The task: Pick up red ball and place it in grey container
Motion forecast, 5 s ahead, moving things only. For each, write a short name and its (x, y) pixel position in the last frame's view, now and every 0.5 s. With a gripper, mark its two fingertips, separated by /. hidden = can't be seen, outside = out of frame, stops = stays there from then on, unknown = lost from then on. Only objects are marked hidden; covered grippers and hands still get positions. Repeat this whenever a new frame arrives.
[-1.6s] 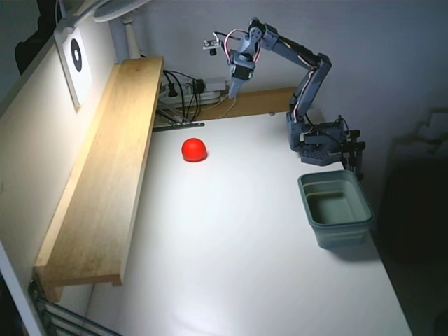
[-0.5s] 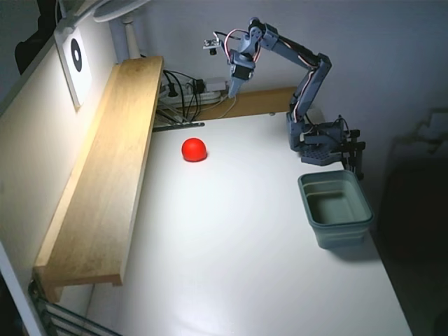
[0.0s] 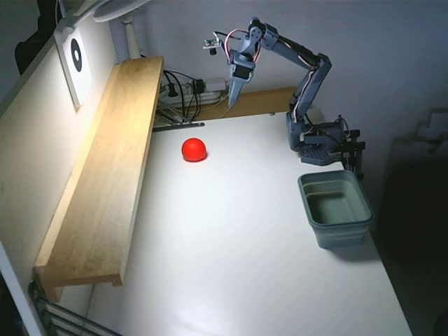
gripper: (229, 99)/(228, 108) (230, 95)/(227, 109) (230, 93)/(225, 106) (231, 92)/(225, 105) (236, 102)/(231, 115) (239, 115)/(233, 128) (240, 122)/(234, 136) (227, 130)/(221, 144) (208, 137)/(201, 151) (205, 136)/(198, 150) (206, 142)/(199, 156)

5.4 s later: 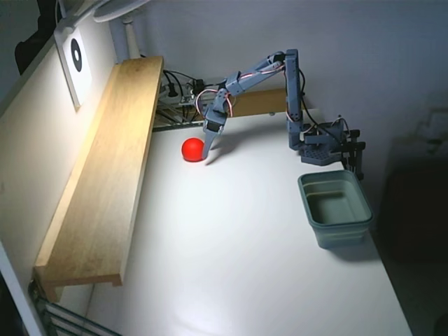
red ball: (194, 150) (193, 150) (189, 149) (189, 149) (192, 147) (199, 138) (206, 130) (210, 125) (210, 125) (220, 119) (236, 110)
gripper: (206, 145)/(200, 160) (198, 152)/(190, 166) (189, 152)/(184, 162) (189, 152)/(184, 162) (198, 152)/(193, 162) (216, 149)/(212, 158) (212, 130)/(207, 140) (212, 130)/(207, 139) (212, 129)/(207, 138) (224, 123)/(219, 133) (238, 116)/(234, 125)

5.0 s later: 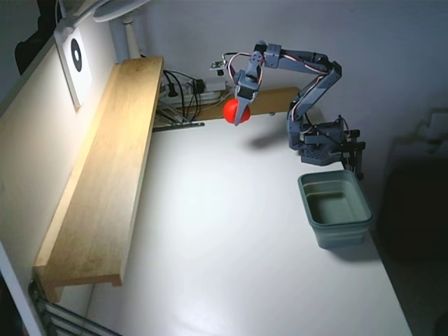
red ball: (237, 111) (234, 99) (237, 111) (255, 124) (284, 132) (316, 134) (316, 156) (328, 164) (330, 180) (330, 199) (331, 207)
gripper: (238, 116)/(234, 125) (237, 105)/(233, 114) (236, 118)/(240, 127) (249, 132)/(262, 139) (276, 142)/(297, 146) (307, 145)/(331, 145) (308, 166)/(333, 166) (324, 177)/(349, 175) (324, 177)/(350, 175) (324, 175)/(362, 172) (320, 175)/(357, 173)

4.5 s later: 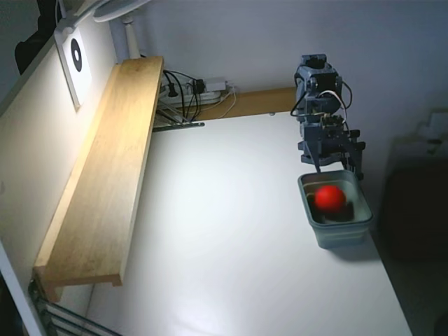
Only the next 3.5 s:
red ball: (330, 199) (331, 207) (333, 215) stops
gripper: (324, 175)/(362, 172) (320, 175)/(357, 173) (289, 169)/(319, 172) (251, 152)/(268, 157) (230, 129)/(235, 133) (226, 109)/(226, 110) (228, 99)/(228, 99) (229, 98)/(229, 98)

